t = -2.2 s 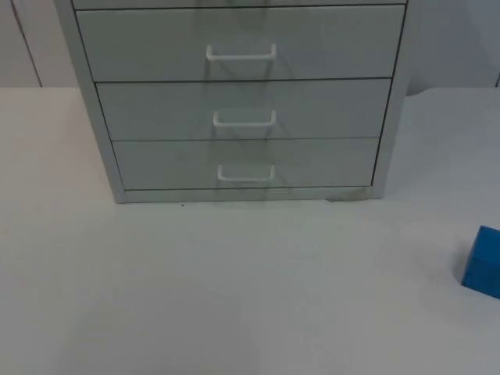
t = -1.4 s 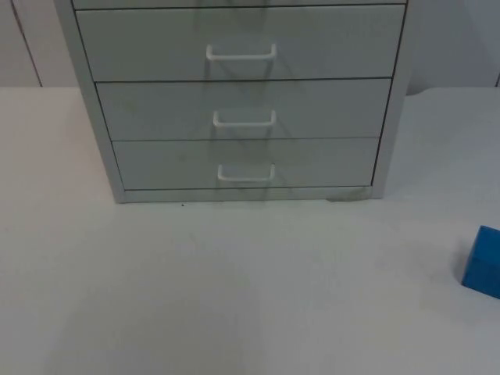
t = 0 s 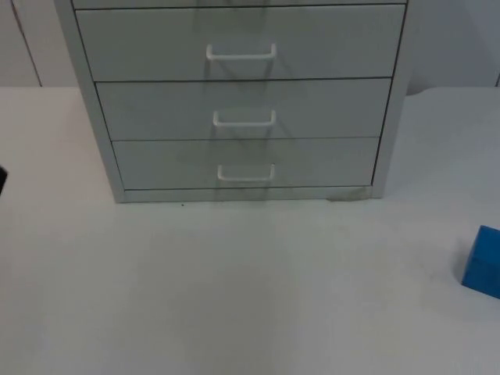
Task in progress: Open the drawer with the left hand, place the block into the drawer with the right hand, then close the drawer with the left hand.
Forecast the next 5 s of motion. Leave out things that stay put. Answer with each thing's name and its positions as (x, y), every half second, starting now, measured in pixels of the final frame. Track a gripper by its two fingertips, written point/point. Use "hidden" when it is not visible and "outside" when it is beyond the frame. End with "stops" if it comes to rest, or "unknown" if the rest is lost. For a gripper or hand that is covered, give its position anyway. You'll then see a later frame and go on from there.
grey drawer with white handle: (246, 163) (246, 163) (246, 163) (246, 163) (246, 163) (246, 163) (246, 165) (245, 182) (244, 203) (243, 220) (244, 227)
robot's left gripper: outside (92, 148)/(130, 184) (161, 158)/(177, 208) (217, 163)/(222, 209) (244, 179)/(245, 220) (248, 178)/(248, 216) (248, 189)/(248, 192) (245, 219)/(245, 222) (238, 292)/(238, 297) (243, 324)/(243, 329) (253, 315)/outside

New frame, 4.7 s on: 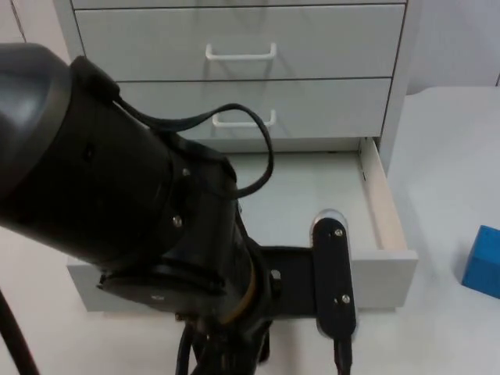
robot's left gripper: (246, 319)/(247, 351) (250, 309)/(254, 373) (229, 196)/(253, 264) (106, 111)/(153, 159) outside outside outside outside stops
robot's right gripper: outside outside outside outside outside outside outside outside outside (479, 219)/outside (474, 270)/outside

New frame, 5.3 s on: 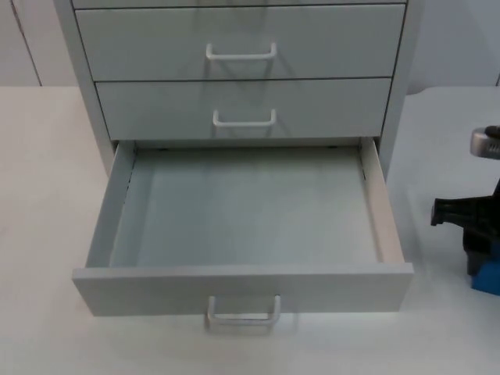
blue block: (496, 262) hidden hidden (464, 141) (332, 169) (303, 192) (290, 207) (290, 216) stops
robot's right gripper: (483, 271)/outside outside outside (448, 149)/(496, 138) (294, 178)/(336, 167) (272, 208)/(310, 201) (268, 221)/(306, 214) (262, 220)/(311, 212) (278, 136)/(337, 133) (317, 169)/(379, 156) (406, 173)/(472, 159)

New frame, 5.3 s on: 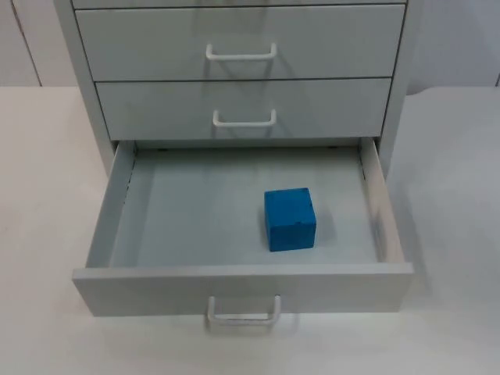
grey drawer with white handle: (244, 228) (244, 228) (244, 228) (244, 228) (244, 228) (244, 228) (244, 228) (244, 228) (244, 228) (244, 218) (245, 202)
blue block: (290, 220) (290, 220) (290, 220) (290, 220) (290, 220) (290, 220) (290, 220) (290, 220) (290, 220) (289, 205) (287, 183)
robot's left gripper: outside outside outside outside outside (55, 112)/(55, 112) (134, 246)/(134, 246) (197, 319)/(197, 319) (231, 304)/(231, 304) (243, 284)/(243, 284) (260, 231)/(260, 231)

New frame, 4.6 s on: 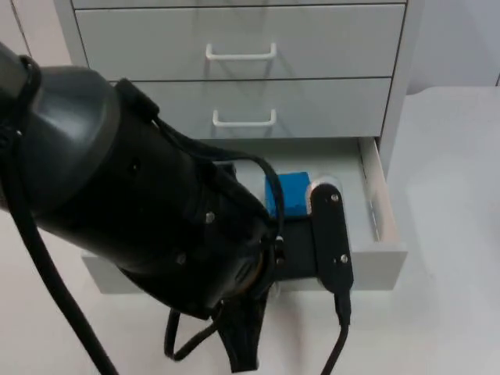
grey drawer with white handle: (245, 216) (245, 199) (245, 182) (246, 168) (246, 163) stops
blue block: (289, 202) (287, 180) (286, 166) hidden hidden hidden hidden hidden hidden hidden hidden
robot's left gripper: (244, 276)/(244, 276) (256, 228)/(256, 228) (223, 203)/(223, 203) (229, 173)/(229, 173) (206, 161)/(206, 161) (259, 203)/(259, 203) (270, 157)/(270, 157) (122, 39)/(122, 39) outside outside outside

